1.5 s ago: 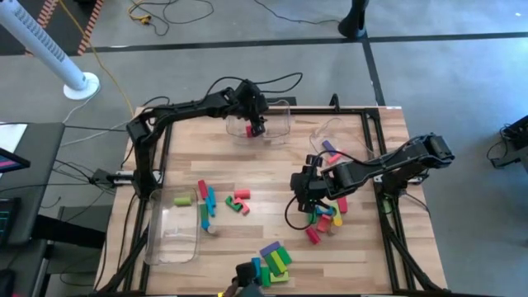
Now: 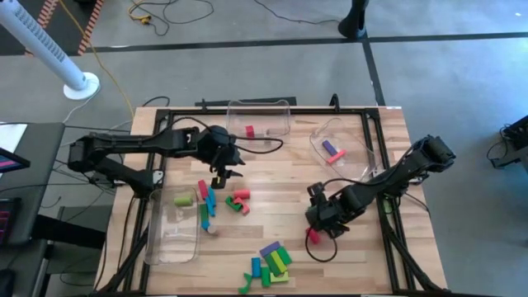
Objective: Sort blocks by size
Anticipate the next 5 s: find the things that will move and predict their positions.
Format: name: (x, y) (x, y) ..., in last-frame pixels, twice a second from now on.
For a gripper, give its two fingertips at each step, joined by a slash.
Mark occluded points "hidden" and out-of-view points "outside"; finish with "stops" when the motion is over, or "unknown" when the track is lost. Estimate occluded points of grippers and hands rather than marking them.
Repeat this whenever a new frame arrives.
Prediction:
dark green cylinder block: hidden hidden hidden hidden hidden hidden (270, 215) (266, 210) (261, 202) (257, 192) (256, 185)
robot's left gripper: (245, 165)/(242, 175) (246, 166)/(244, 175) (247, 166)/(244, 176) (247, 168)/(244, 178) (247, 168)/(245, 178) (247, 168)/(244, 178) (252, 177)/(246, 187) (254, 183)/(246, 192) (262, 177)/(256, 188) (264, 173)/(257, 185) (264, 173)/(257, 187)
robot's right gripper: (316, 218)/(311, 206) (316, 218)/(309, 208) (317, 218)/(309, 209) (317, 222)/(308, 214) (310, 216)/(305, 209) (290, 217)/(285, 210) (273, 218)/(267, 211) (260, 219)/(255, 211) (258, 207)/(254, 195) (253, 197)/(249, 186) (252, 190)/(250, 178)

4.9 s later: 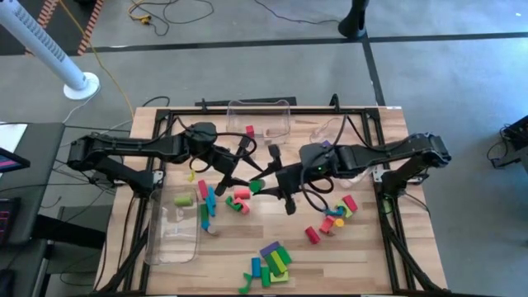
dark green cylinder block: (257, 186) (255, 181) (253, 177) (245, 175) (228, 178) (210, 181) (195, 191) (185, 201) (180, 208) stops
robot's left gripper: (264, 173)/(257, 187) (264, 173)/(257, 187) (265, 170)/(261, 182) (265, 172)/(261, 180) (262, 173)/(259, 181) (227, 173)/(225, 181) (190, 196)/(189, 202) (182, 205)/(181, 211) (175, 208)/(175, 215) (178, 205)/(178, 214) (186, 202)/(184, 212)
robot's right gripper: (252, 192)/(249, 180) (252, 184)/(249, 172) (248, 181)/(246, 170) (250, 181)/(248, 168) (253, 184)/(251, 165) (271, 183)/(269, 166) (284, 183)/(282, 167) (286, 183)/(284, 168) (285, 182)/(283, 166) (285, 183)/(283, 168) (286, 186)/(283, 171)

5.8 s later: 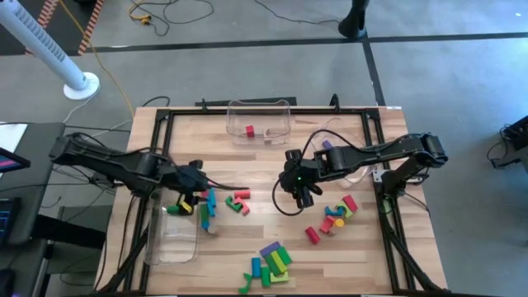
robot's left gripper: (211, 189)/(209, 199) (214, 189)/(211, 199) (211, 185)/(206, 193) (212, 186)/(207, 193) (219, 185)/(214, 191) (219, 179)/(214, 186) (224, 183)/(219, 189) (220, 184)/(216, 191) (219, 184)/(215, 191) (235, 174)/(231, 181) (218, 178)/(213, 184)
robot's right gripper: (286, 191)/(282, 175) (287, 195)/(283, 179) (290, 199)/(286, 184) (290, 201)/(285, 186) (289, 201)/(285, 186) (289, 202)/(284, 187) stops

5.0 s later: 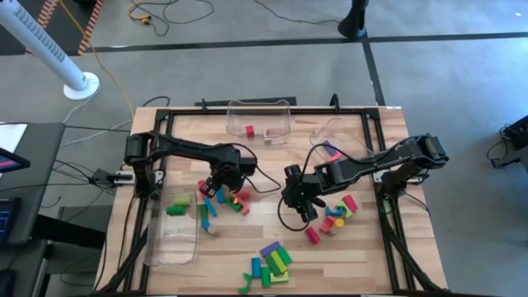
robot's left gripper: (218, 178)/(213, 184) (221, 185)/(214, 190) (228, 182)/(221, 188) (233, 175)/(227, 181) (227, 174)/(224, 182) (228, 179)/(223, 185) (230, 182)/(222, 186) (230, 183)/(222, 186) (228, 182)/(224, 184) (233, 171)/(229, 174) (250, 178)/(246, 183)
robot's right gripper: (289, 206)/(283, 191) (289, 207)/(284, 192) (289, 207)/(284, 192) (289, 207)/(284, 192) (289, 207)/(284, 192) (290, 208)/(285, 193) (292, 212)/(286, 197) (292, 212)/(286, 197) (291, 211)/(286, 196) (296, 200)/(292, 184) (290, 196)/(285, 179)

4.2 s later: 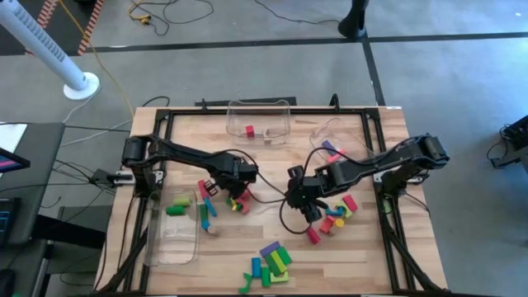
flat blue rectangular block: hidden hidden hidden (252, 190) (254, 190) (256, 193) (262, 195) (270, 194) hidden hidden hidden
robot's left gripper: (229, 178)/(225, 181) (238, 169)/(235, 173) (251, 186)/(246, 190) (257, 190)/(252, 194) (258, 190)/(254, 194) (257, 191)/(252, 195) (256, 191)/(251, 196) (250, 184)/(245, 190) (242, 182)/(237, 188) (239, 170)/(235, 177) (231, 161)/(229, 169)
robot's right gripper: (294, 206)/(288, 192) (297, 194)/(293, 178) (281, 203)/(275, 187) (267, 202)/(261, 186) (257, 200)/(252, 184) (254, 200)/(251, 192) (254, 200)/(252, 195) (270, 194)/(269, 189) (300, 171)/(300, 166) (315, 154)/(316, 149) (321, 145)/(323, 141)

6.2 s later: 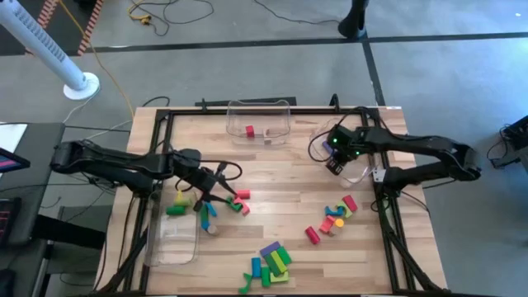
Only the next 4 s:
robot's left gripper: (236, 195)/(232, 203) (238, 202)/(234, 209) (239, 202)/(234, 209) (240, 208)/(235, 215) (239, 215)/(233, 223) (236, 222)/(230, 230) (247, 224)/(242, 231) (259, 241)/(254, 248) (265, 246)/(261, 253)
robot's right gripper: (335, 159)/(337, 156) (331, 163)/(337, 157) (329, 160)/(335, 153) (320, 159)/(326, 151) (313, 181)/(315, 170) (308, 201)/(307, 189) (302, 211)/(301, 199) (304, 220)/(301, 208) (305, 231)/(302, 218)

